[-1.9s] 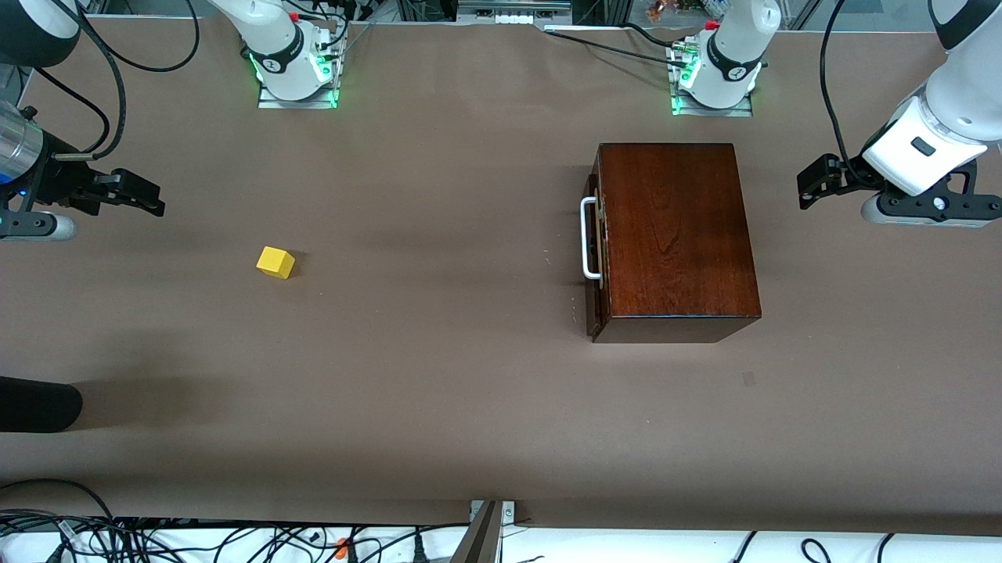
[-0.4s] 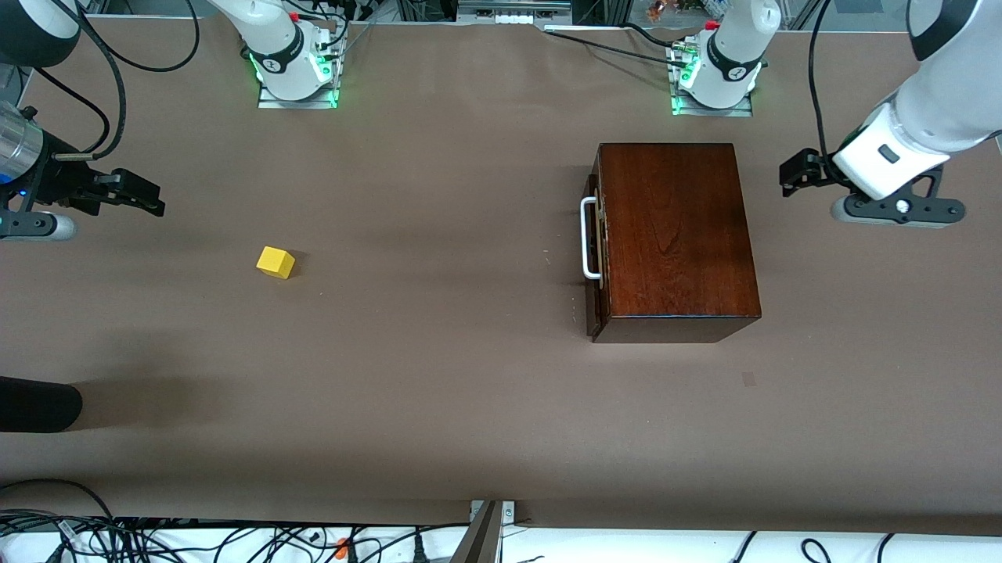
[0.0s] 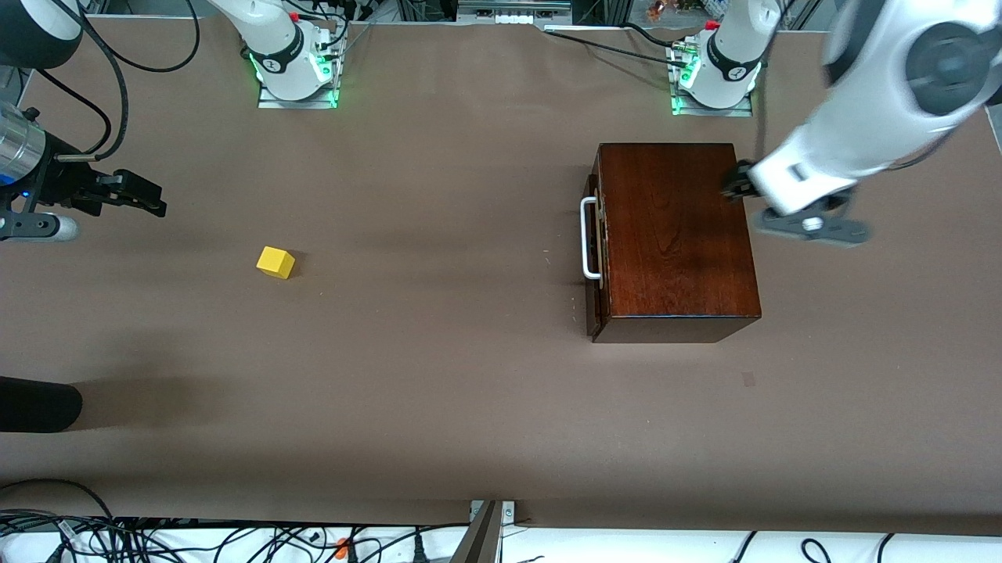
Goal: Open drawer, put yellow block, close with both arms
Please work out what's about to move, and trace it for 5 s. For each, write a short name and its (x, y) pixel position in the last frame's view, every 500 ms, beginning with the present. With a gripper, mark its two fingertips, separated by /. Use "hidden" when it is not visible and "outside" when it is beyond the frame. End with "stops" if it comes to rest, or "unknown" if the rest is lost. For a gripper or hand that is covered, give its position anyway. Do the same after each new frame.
wooden drawer with white handle: (654, 241) (654, 241) (654, 241) (654, 241) (654, 241) (654, 241) (651, 241) (644, 241) (634, 241) (626, 241) (623, 241)
robot's left gripper: (734, 197)/(793, 206) (586, 226)/(638, 234) (543, 228)/(591, 232) (550, 235)/(595, 239) (547, 241)/(590, 244) (546, 244)/(588, 245) (539, 248)/(581, 246) (529, 249)/(571, 246) (502, 249)/(546, 246) stops

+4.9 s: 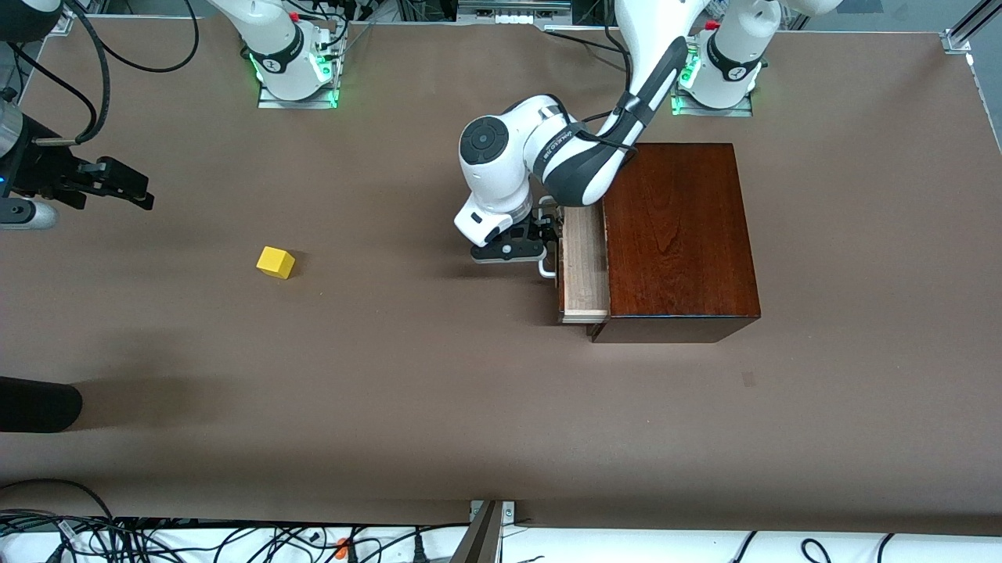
yellow block: (276, 263) (276, 263) (276, 263) (276, 263) (276, 263) (276, 263) (276, 263) (270, 262) (255, 257) (281, 223) (433, 187)
robot's left gripper: (499, 247)/(542, 244) (493, 248)/(536, 246) (489, 250)/(533, 247) (488, 242)/(531, 239) (501, 230)/(547, 229) (624, 237)/(683, 243) (748, 224)/(813, 234) (787, 216)/(850, 221) (793, 209)/(856, 212) stops
robot's right gripper: (86, 203)/(148, 204) (86, 204)/(148, 205) (117, 222)/(176, 224) (182, 253)/(236, 261) (220, 266)/(265, 274) (244, 261)/(284, 269) (251, 265)/(290, 273) (263, 261)/(293, 268) (235, 256)/(261, 262) (259, 221)/(288, 232) (423, 175)/(440, 198)

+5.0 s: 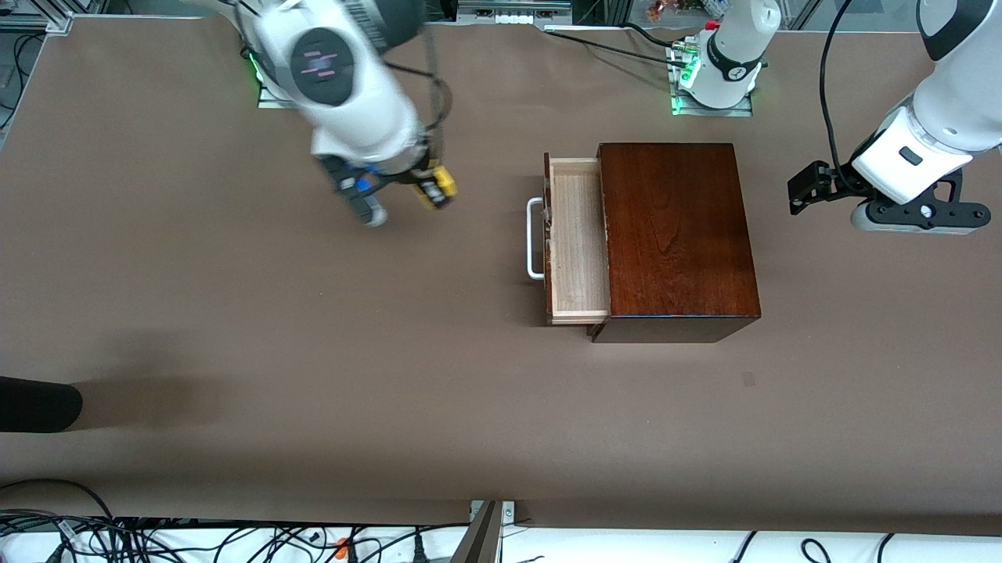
yellow block: (435, 186) (544, 187) (558, 202) (571, 216) (571, 217) (571, 218) (571, 219) hidden hidden hidden (571, 219)
robot's left gripper: (794, 208)/(857, 211) (795, 208)/(857, 211) (795, 208)/(858, 211) (795, 208)/(858, 210) (795, 208)/(858, 210) (791, 207)/(854, 210) (732, 190)/(788, 212) (631, 185)/(667, 224) (542, 206)/(555, 253) (507, 207)/(506, 252) (517, 215)/(512, 258)
robot's right gripper: (425, 174)/(442, 198) (541, 172)/(548, 199) (572, 177)/(575, 203) (570, 204)/(572, 228) (569, 198)/(572, 236) (520, 170)/(530, 220) (345, 173)/(387, 212) (173, 184)/(230, 199) (70, 192)/(133, 193) stops

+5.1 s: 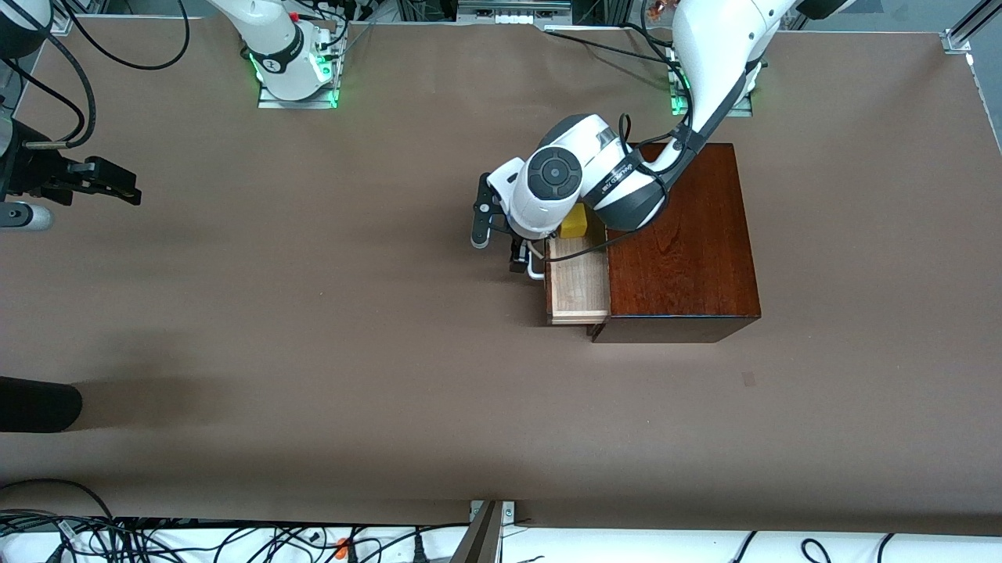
yellow block: (571, 219) (584, 220) (603, 221) hidden hidden hidden hidden hidden hidden hidden hidden
wooden drawer with white handle: (611, 241) (624, 241) (646, 241) (654, 241) stops
robot's left gripper: (521, 219)/(515, 261) (532, 220)/(527, 262) (558, 222)/(555, 265) (578, 229)/(576, 273) (585, 232)/(586, 277) (621, 195)/(644, 244) (735, 210)/(782, 251) (803, 216)/(871, 226) (825, 209)/(893, 212) (824, 215)/(891, 217) (820, 215)/(887, 218)

